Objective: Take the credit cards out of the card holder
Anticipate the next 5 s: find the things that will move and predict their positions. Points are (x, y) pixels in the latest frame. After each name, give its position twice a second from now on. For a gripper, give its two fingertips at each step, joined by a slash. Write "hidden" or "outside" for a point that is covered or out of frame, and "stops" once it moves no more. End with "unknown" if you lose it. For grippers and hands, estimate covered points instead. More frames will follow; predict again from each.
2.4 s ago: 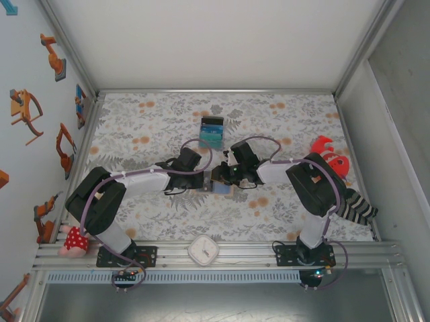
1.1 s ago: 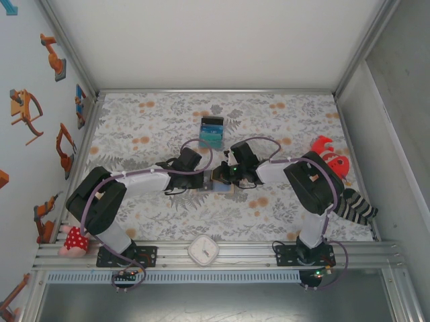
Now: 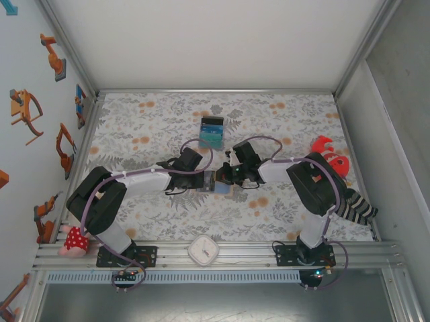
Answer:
black credit card: (208, 180) (210, 180) (211, 180) (212, 180) (212, 179) (226, 167) (224, 128) (220, 111) (214, 111) (213, 117) (218, 122)
robot's left gripper: (200, 179)/(200, 179) (198, 179)/(201, 179) (207, 174)/(210, 174) (208, 179)/(209, 179) (209, 179)/(209, 179) (204, 176)/(206, 176) (188, 157)/(201, 158) (168, 155)/(191, 154) (165, 154)/(188, 150) stops
robot's right gripper: (213, 179)/(213, 179) (216, 178)/(216, 178) (217, 179)/(217, 179) (216, 178)/(218, 178) (213, 179)/(213, 179) (224, 167)/(224, 167) (225, 126)/(225, 126) (222, 109)/(222, 109) (214, 112)/(214, 112) (214, 117)/(214, 117) (219, 123)/(219, 123)

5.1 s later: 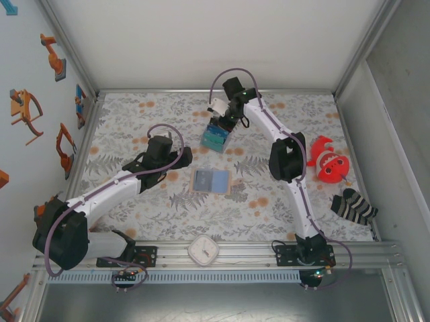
robot's left gripper: (165, 154)/(187, 149) (165, 153)/(187, 149) (151, 154)/(173, 145) (131, 166)/(151, 153) (124, 172)/(144, 157) (125, 173)/(145, 159) (129, 166)/(150, 152) (154, 160)/(175, 154) (179, 171)/(194, 171) (190, 177)/(202, 178) (192, 179)/(203, 180)
robot's right gripper: (220, 125)/(220, 125) (220, 124)/(223, 120) (224, 130)/(231, 127) (202, 172)/(212, 168) (193, 185)/(205, 180) (192, 186)/(203, 182) (202, 184)/(206, 183) (222, 182)/(230, 180) (225, 173)/(233, 172) (215, 173)/(219, 173) (214, 180)/(217, 180)

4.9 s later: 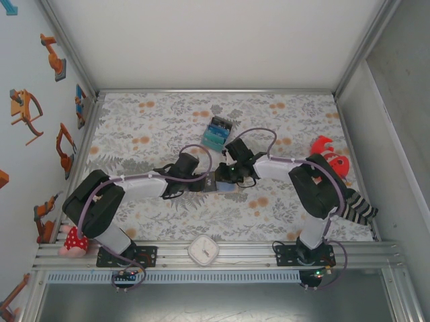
black credit card: (209, 182) (209, 182) (208, 181) (206, 180) (206, 180) (212, 180) (216, 180) (215, 180) (215, 179) (221, 178) (232, 148)
robot's left gripper: (192, 179)/(203, 180) (194, 179)/(203, 179) (195, 178)/(202, 179) (194, 178)/(201, 179) (193, 178)/(201, 178) (194, 178)/(201, 178) (198, 172)/(207, 173) (208, 178)/(211, 179) (209, 178)/(212, 178) (209, 178)/(211, 179) (201, 167)/(212, 168)
robot's right gripper: (214, 178)/(217, 179) (212, 179)/(214, 180) (212, 179)/(213, 179) (209, 177)/(210, 178) (210, 178)/(210, 178) (218, 178)/(218, 178) (220, 179)/(220, 179) (220, 176)/(220, 176) (215, 177)/(217, 178) (222, 176)/(222, 176) (230, 144)/(230, 144)

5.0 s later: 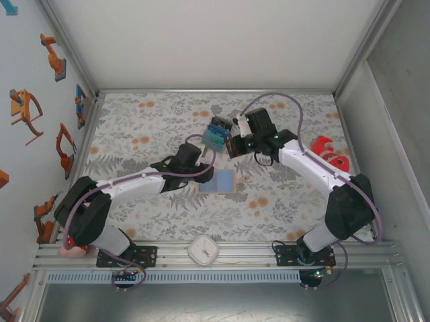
black credit card: (232, 148) (221, 117) (221, 117) (221, 120) stops
robot's left gripper: (201, 166)/(211, 168) (178, 158)/(201, 159) (172, 161)/(195, 161) (169, 159)/(192, 158) (168, 157)/(191, 156) (163, 156)/(186, 154) (148, 162)/(170, 153) (135, 170)/(155, 157) (129, 176)/(149, 161) stops
robot's right gripper: (230, 143)/(230, 143) (222, 117)/(222, 117) (220, 115)/(220, 115) (220, 118)/(220, 118) (220, 125)/(222, 122) (225, 116)/(229, 113) (216, 155)/(223, 152) (196, 186)/(207, 181) (194, 185)/(204, 179) (197, 187)/(205, 183) (202, 185)/(204, 183)

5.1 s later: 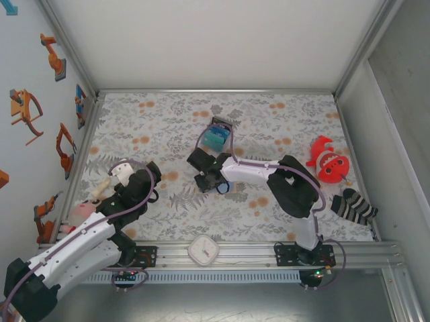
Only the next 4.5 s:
robot's left gripper: (128, 176)/(148, 162) (139, 168)/(161, 158) (166, 163)/(188, 159) (178, 166)/(196, 166) (193, 176)/(205, 176) (196, 179)/(205, 179) stops
robot's right gripper: (202, 185)/(205, 184) (209, 180)/(215, 178) (223, 179)/(230, 178) (227, 174)/(232, 173) (219, 172)/(224, 172) (210, 177)/(213, 177) (210, 181)/(212, 181) stops

